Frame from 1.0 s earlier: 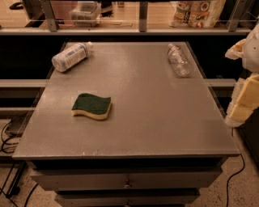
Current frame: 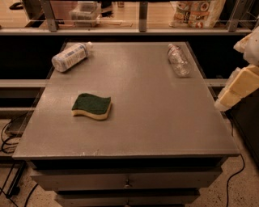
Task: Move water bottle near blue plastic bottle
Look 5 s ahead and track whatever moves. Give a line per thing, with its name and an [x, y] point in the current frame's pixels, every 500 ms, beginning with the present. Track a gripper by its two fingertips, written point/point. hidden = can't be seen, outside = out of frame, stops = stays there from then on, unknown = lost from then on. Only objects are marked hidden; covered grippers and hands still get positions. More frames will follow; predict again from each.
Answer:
clear water bottle: [179, 61] [179, 61] [179, 61] [179, 61] [179, 61] [179, 61] [179, 61] [179, 61] [172, 56] [165, 51] [150, 41]
robot gripper: [219, 107]/[235, 48] [213, 94]/[237, 42] [210, 94]/[236, 43] [192, 87]/[220, 45] [179, 83]/[208, 47] [170, 79]/[199, 48] [161, 76]/[189, 49] [161, 72]/[188, 49] [169, 66]/[182, 58] [164, 61]/[175, 52] [153, 52]/[162, 42]

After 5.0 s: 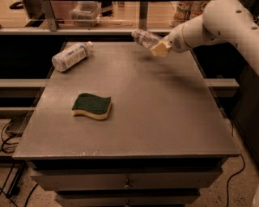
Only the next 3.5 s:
clear water bottle: [150, 41] [134, 37] [126, 42] [115, 49] [104, 56] [97, 60] [97, 61] [98, 62]
robot gripper: [153, 52]/[162, 42] [142, 49]/[150, 38] [135, 54]/[143, 42] [122, 60]/[131, 48] [110, 66]/[118, 55] [100, 70]/[111, 58] [96, 69]/[115, 53] [93, 69]/[118, 51]

